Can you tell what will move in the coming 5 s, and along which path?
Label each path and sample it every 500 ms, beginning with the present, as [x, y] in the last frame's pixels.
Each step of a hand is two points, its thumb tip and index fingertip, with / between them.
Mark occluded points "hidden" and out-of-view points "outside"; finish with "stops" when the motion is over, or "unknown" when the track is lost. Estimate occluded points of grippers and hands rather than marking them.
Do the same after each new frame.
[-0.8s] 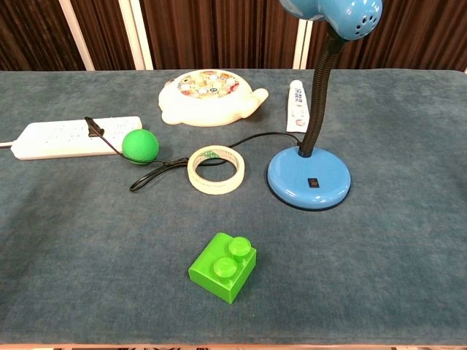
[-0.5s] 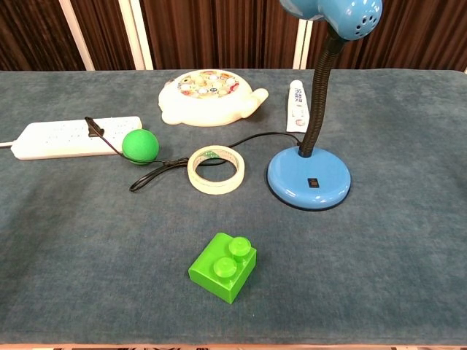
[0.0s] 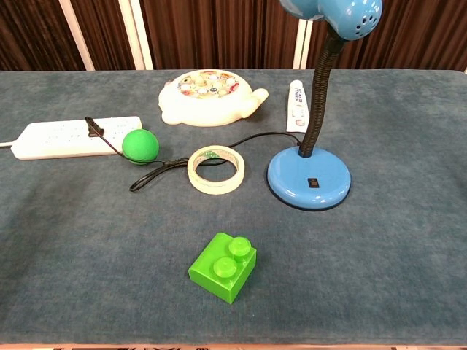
five-fingered robot hand: outside outside outside [377, 212]/[343, 163] [360, 217]/[327, 169] [346, 222]/[313, 175] [342, 226]/[309, 179] [347, 231]/[310, 182] [352, 234]/[315, 185] [408, 194]/[371, 140] outside

